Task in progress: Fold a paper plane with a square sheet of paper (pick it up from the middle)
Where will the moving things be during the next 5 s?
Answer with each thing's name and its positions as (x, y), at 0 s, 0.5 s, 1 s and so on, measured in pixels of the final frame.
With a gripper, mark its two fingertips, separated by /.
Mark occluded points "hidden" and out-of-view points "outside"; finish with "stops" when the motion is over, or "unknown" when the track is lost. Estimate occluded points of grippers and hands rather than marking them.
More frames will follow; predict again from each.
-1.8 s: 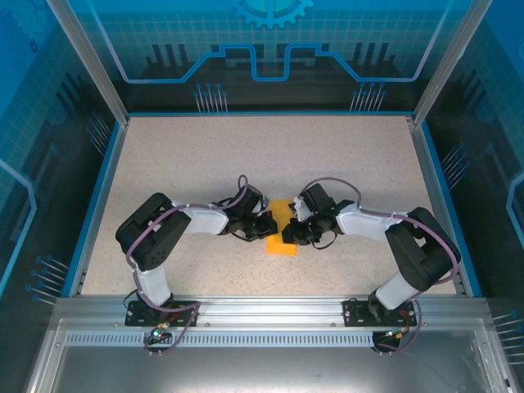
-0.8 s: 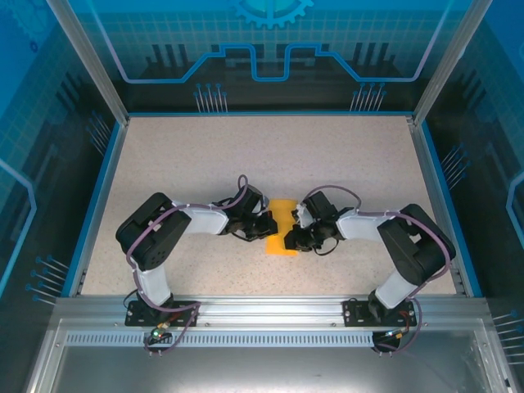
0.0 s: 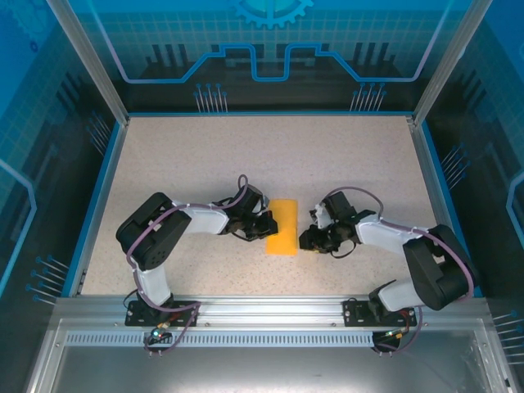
orange folded paper: (282, 227) (282, 227) (282, 227) (282, 226) (283, 225) (290, 217) (332, 196) (282, 215) (281, 215) stops
robot's left gripper: (277, 232)/(277, 232) (278, 231)/(278, 231) (276, 232)/(277, 232) (276, 232)/(277, 232) (277, 232)/(277, 232) (272, 213)/(273, 212) (234, 207)/(240, 204) (209, 209)/(217, 205) (219, 214)/(229, 210) (248, 213)/(256, 209) (265, 207)/(268, 206)
robot's right gripper: (299, 247)/(305, 248) (294, 233)/(302, 236) (293, 234)/(299, 236) (291, 232)/(296, 234) (290, 231)/(292, 233) (297, 224)/(297, 224) (330, 201)/(331, 201) (271, 223)/(277, 222) (276, 213)/(281, 214) (273, 229)/(277, 231) (270, 230)/(274, 232)

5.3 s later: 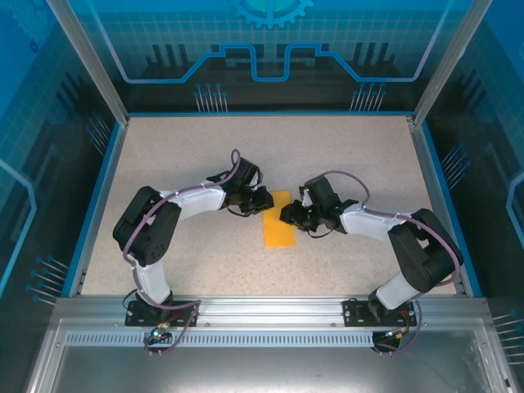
robot's left gripper: (269, 207)/(272, 206) (264, 206)/(266, 205) (263, 207)/(265, 206) (263, 207)/(265, 207) (264, 208)/(267, 207) (263, 208)/(267, 207) (261, 204)/(270, 202) (275, 229)/(289, 235) (283, 239)/(297, 251) (282, 236)/(291, 243) (286, 237)/(286, 238)
robot's right gripper: (281, 218)/(287, 221) (289, 222)/(297, 225) (288, 223)/(296, 227) (286, 219)/(292, 223) stops

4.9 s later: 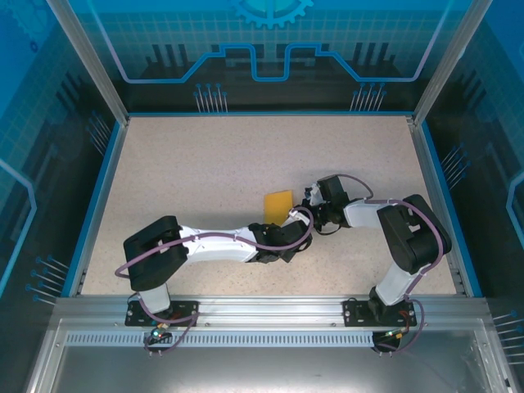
robot's left gripper: (286, 238)/(286, 238) (270, 229)/(271, 229) (272, 230)/(273, 230) (266, 226)/(266, 226) (264, 220)/(264, 220) stops
robot's right gripper: (287, 220)/(289, 221) (295, 209)/(300, 212) (281, 199)/(283, 200) (283, 212)/(285, 213) stops

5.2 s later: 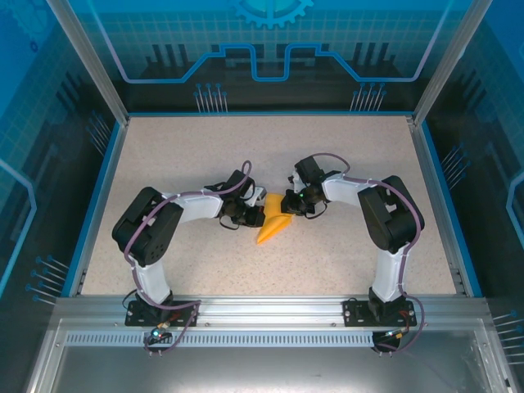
robot's right gripper: (283, 212)/(286, 213) (282, 208)/(285, 209) (283, 209)/(286, 209) (283, 208)/(286, 209) (283, 208)/(286, 209) (283, 208)/(286, 209) (286, 201)/(288, 202) (263, 238)/(264, 238) stops

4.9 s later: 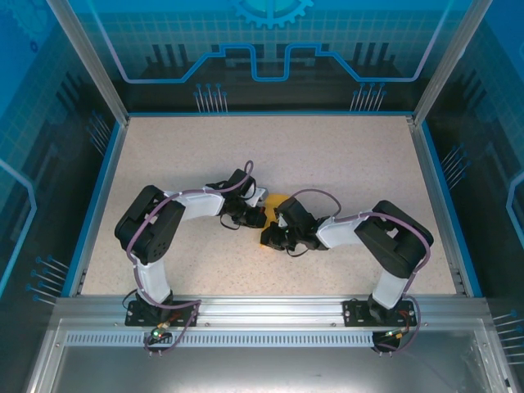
robot's right gripper: (261, 242)/(263, 242) (262, 238)/(264, 239) (266, 237)/(268, 238) (269, 229)/(271, 230) (272, 231)/(274, 232) (276, 224)/(278, 225) (277, 226)/(279, 227) (282, 221)/(284, 222) (286, 219)/(288, 220) stops

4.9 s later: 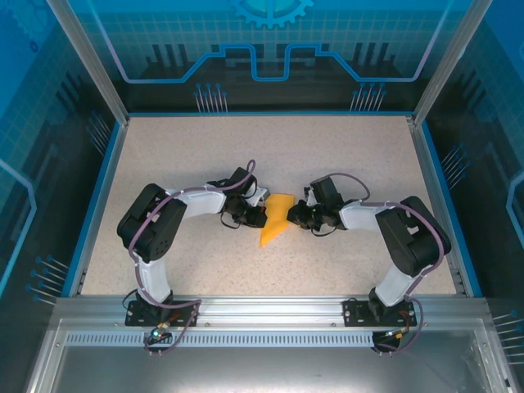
robot's right gripper: (287, 219)/(290, 220) (290, 218)/(292, 219) (285, 218)/(286, 219) (263, 241)/(264, 241) (261, 241)/(262, 242) (258, 242)/(259, 242) (259, 243)/(261, 243) (264, 235)/(266, 236) (269, 228)/(271, 229) (274, 228)/(276, 230) (283, 223)/(285, 225)

